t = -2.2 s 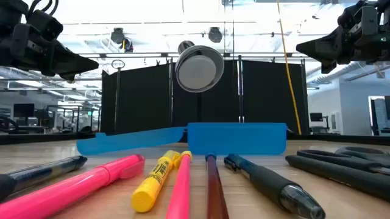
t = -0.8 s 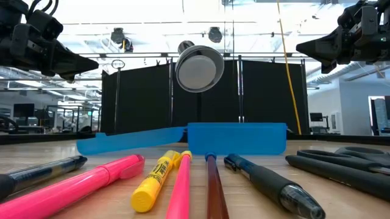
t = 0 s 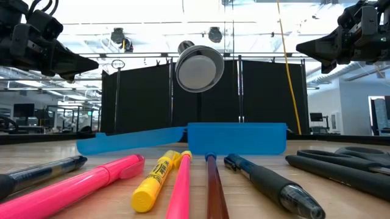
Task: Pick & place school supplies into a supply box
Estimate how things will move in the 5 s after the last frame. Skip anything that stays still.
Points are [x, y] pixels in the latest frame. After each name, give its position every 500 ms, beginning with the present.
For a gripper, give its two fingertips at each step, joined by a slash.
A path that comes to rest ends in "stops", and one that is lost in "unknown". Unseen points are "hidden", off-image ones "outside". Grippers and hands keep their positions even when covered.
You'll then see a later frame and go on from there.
robot's left gripper: [109, 62]/[108, 61] [109, 62]/[108, 61] [109, 62]/[108, 61] [109, 59]/[108, 59] [110, 50]/[109, 49] [108, 48]/[107, 45] [113, 25]/[111, 20] [124, 20]/[126, 14] [104, 96]/[105, 96] [129, 119]/[134, 118] [87, 139]/[137, 134]

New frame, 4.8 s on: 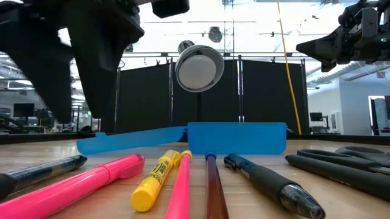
black gel pen: [35, 175] [35, 175] [35, 175] [35, 175] [35, 175] [35, 175] [31, 176] [23, 174] [22, 173] [38, 172] [64, 116]
robot's left gripper: [107, 128]/[136, 123] [89, 144]/[143, 139] [90, 171]/[138, 166] [87, 181]/[135, 178] [68, 201]/[118, 202] [78, 200]/[119, 202] [83, 201]/[113, 202] [91, 201]/[106, 202] [107, 185]/[120, 185] [124, 161]/[136, 161] [136, 141]/[147, 140]

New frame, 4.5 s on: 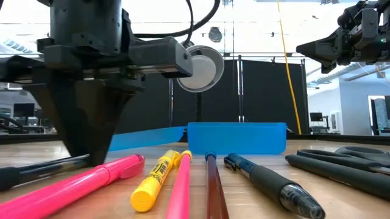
black gel pen: [38, 172] [64, 116] [91, 60] [139, 55] [188, 68] [197, 90] [196, 110] [195, 112] [196, 118] [197, 122] [194, 122]
robot's left gripper: [124, 161]/[136, 161] [136, 141]/[147, 140] [161, 92]/[171, 88] [187, 87]/[196, 83] [218, 85]/[224, 81] [216, 101]/[222, 99] [215, 120]/[221, 118] [213, 123]/[219, 121] [212, 134]/[218, 132] [218, 133]/[225, 131] [214, 126]/[232, 121]

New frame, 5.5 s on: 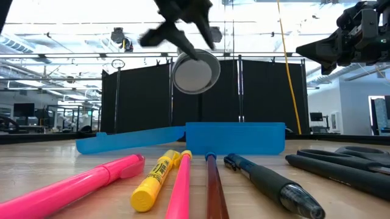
pink highlighter: [71, 189] [71, 189] [71, 189] [71, 189] [71, 189] [71, 189] [71, 189] [71, 189] [71, 189] [66, 188] [44, 184]
yellow highlighter: [154, 180] [154, 180] [154, 180] [154, 180] [154, 180] [154, 180] [154, 180] [168, 180] [183, 181] stops
pink pencil with yellow end: [181, 189] [181, 189] [181, 189] [181, 189] [181, 189] [181, 189] [181, 189] [202, 189] stops
dark red pencil with blue end: [215, 190] [215, 190] [215, 190] [215, 190] [215, 190] [215, 190] [215, 190] [221, 190] stops
robot's left gripper: [208, 57]/[221, 47] [178, 34]/[179, 33] [183, 106]/[183, 105] [170, 129]/[171, 128] [144, 150]/[146, 149] [149, 149]/[174, 144] [143, 150]/[189, 140] [135, 172]/[183, 166] [121, 188]/[170, 185] [111, 197]/[156, 200] [102, 194]/[124, 198]

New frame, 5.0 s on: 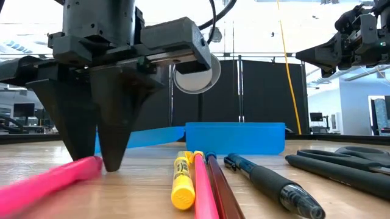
pink highlighter: [44, 184] [40, 173] [40, 173] [40, 173] [39, 173] [35, 171] [42, 162] [79, 110] [149, 44] [198, 63] hidden
robot's left gripper: [102, 194]/[124, 198] [122, 190]/[138, 193] [113, 175]/[154, 180] [75, 181]/[123, 186] [68, 191]/[116, 194] [99, 186]/[114, 188] [102, 185]/[116, 187] [152, 115]/[164, 114] [210, 66]/[218, 63] [241, 70]/[248, 68] [216, 113]/[222, 112]

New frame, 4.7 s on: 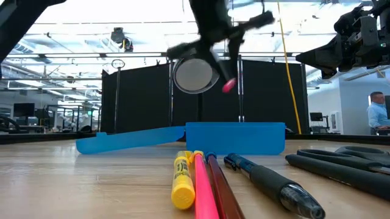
blue plastic supply box: [194, 139] [194, 139] [193, 139] [190, 139] [187, 139] stops
robot's left gripper: [236, 81]/[242, 79] [214, 119]/[219, 118] [201, 133]/[206, 132] [210, 131]/[222, 130] [245, 75]/[257, 70] outside [162, 14]/[162, 13] [125, 47]/[125, 47] [122, 66]/[122, 66] [124, 71]/[124, 71] [128, 67]/[128, 68]
robot's right gripper: [297, 59]/[297, 59] [297, 59]/[297, 59] [297, 60]/[297, 60] [297, 60]/[297, 60] [297, 60]/[297, 60] [299, 59]/[299, 59] [299, 52]/[299, 52] [299, 60]/[299, 60] [301, 37]/[300, 39] outside outside

